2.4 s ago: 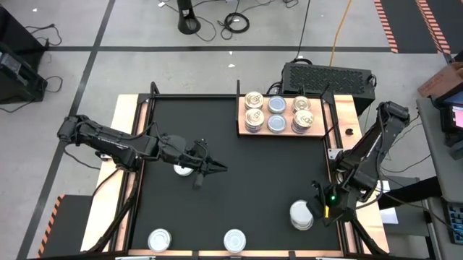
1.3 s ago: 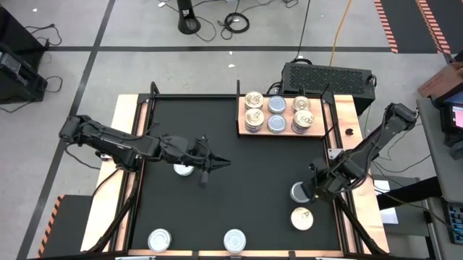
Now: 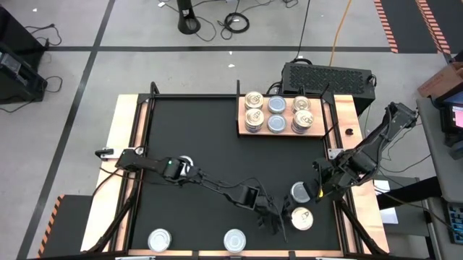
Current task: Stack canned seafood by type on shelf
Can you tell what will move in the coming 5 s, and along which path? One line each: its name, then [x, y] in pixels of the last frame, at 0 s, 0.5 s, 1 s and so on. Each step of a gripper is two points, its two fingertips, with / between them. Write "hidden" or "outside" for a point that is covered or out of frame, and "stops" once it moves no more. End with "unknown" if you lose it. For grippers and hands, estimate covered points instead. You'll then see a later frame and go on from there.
gold pull-tab can: [302, 219] [303, 220] [303, 220] [303, 218] [303, 216] [303, 215] [303, 214] [303, 214] [303, 214] [303, 214] [302, 208]
robot's left gripper: [292, 218]/[288, 221] [296, 217]/[292, 219] [295, 217]/[291, 218] [294, 217]/[292, 217] [293, 217]/[293, 217] [294, 213]/[294, 213] [297, 217]/[294, 219] [298, 215]/[292, 218] stops

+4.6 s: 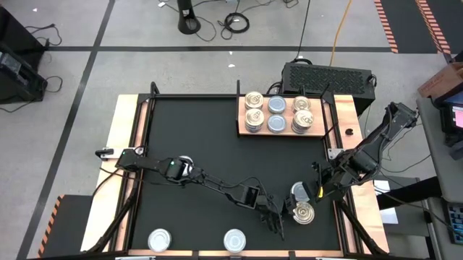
gold pull-tab can: [303, 213] [302, 207] [301, 183] [301, 159] [302, 137] [302, 122] [300, 112] [297, 109] [288, 109] [287, 112] [286, 113]
robot's left gripper: [291, 214]/[289, 215] [292, 214]/[292, 214] [291, 207]/[291, 207] [293, 178]/[293, 178] [297, 141]/[297, 141] [299, 122]/[299, 122] [300, 121]/[300, 121] [303, 119]/[303, 119] [302, 111]/[302, 111] [271, 92]/[271, 92] [232, 83]/[232, 83]
robot's right gripper: [308, 193]/[314, 191] [308, 192]/[313, 190] [301, 189]/[306, 187] [297, 165]/[301, 162] [300, 149]/[305, 146] [300, 137]/[305, 135] [300, 130]/[306, 128] [300, 130]/[306, 128] [299, 133]/[304, 131] [299, 132]/[304, 128] [282, 118]/[285, 114]

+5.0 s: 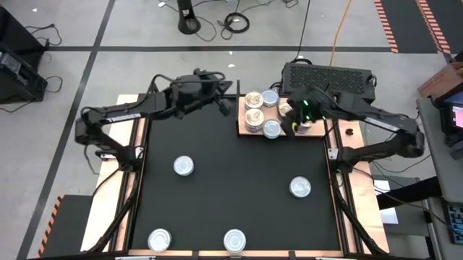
robot's left gripper: [232, 83]/[232, 83] [231, 80]/[231, 80] [228, 72]/[228, 72] [227, 73]/[227, 73] [227, 73]/[227, 73] [227, 74]/[227, 74] [227, 74]/[227, 74] [227, 77]/[227, 77] stops
robot's right gripper: [282, 118]/[285, 114] [274, 97]/[277, 94] [271, 87]/[276, 83] [270, 87]/[275, 84] [274, 92]/[275, 91] [271, 94]/[271, 94] [271, 95]/[271, 95] [273, 97]/[273, 97] [277, 101]/[277, 101] [282, 97]/[282, 97] [289, 100]/[290, 98]

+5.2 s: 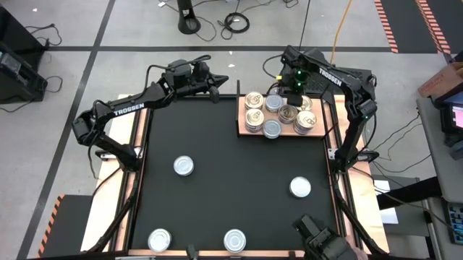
gold pull-tab can: [287, 114] [287, 114] [287, 115] [287, 115] [287, 116] [287, 116] [289, 114] [288, 110] [287, 105] stops
robot's right gripper: [290, 100]/[291, 97] [289, 104]/[289, 100] [290, 110]/[290, 107] [289, 109]/[288, 106] [289, 107]/[289, 107] [287, 107]/[287, 107] [292, 105]/[292, 105] [292, 101]/[292, 101] [293, 100]/[293, 100] [292, 97]/[292, 97] [287, 98]/[291, 89]

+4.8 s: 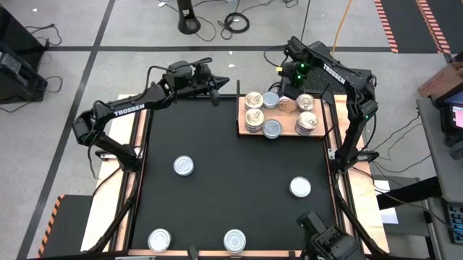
gold pull-tab can: [287, 105] [287, 104] [287, 104] [287, 104] [287, 101] [290, 96] [301, 93] [306, 95] [304, 100] stops
robot's left gripper: [229, 80]/[229, 80] [229, 81]/[229, 81] [230, 84]/[230, 84] [232, 87]/[232, 87] [233, 91]/[233, 91] [234, 93]/[234, 93] stops
robot's right gripper: [288, 94]/[290, 89] [286, 102]/[290, 90] [286, 106]/[289, 94] [286, 110]/[289, 99] [287, 108]/[289, 103] [291, 100]/[294, 94] [301, 91]/[306, 88] [303, 98]/[308, 96] [301, 99]/[306, 96] stops

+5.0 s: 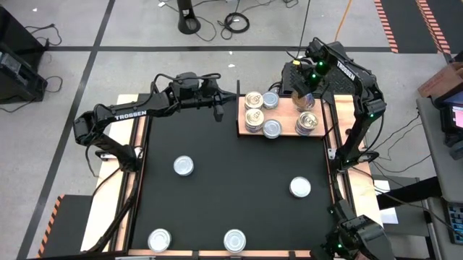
gold pull-tab can: [302, 99] [301, 99] [302, 99] [303, 99] [303, 100] [304, 99] [306, 98] [306, 98] [306, 97] [303, 91] [299, 86]
robot's left gripper: [236, 96]/[236, 96] [234, 93]/[234, 93] [234, 92]/[234, 92] [234, 92]/[234, 92] [234, 92]/[234, 92] [234, 92]/[234, 92] [234, 92]/[234, 92] [234, 91]/[234, 91] [234, 91]/[234, 91] [234, 91]/[234, 91] [237, 77]/[237, 77]
robot's right gripper: [299, 98]/[304, 96] [297, 98]/[302, 96] [298, 98]/[304, 95] [297, 98]/[305, 95] [297, 98]/[305, 95] [297, 96]/[305, 93] [301, 93]/[310, 89] [301, 92]/[309, 88] [302, 97]/[311, 92] [304, 98]/[309, 95] [299, 87]/[304, 84]

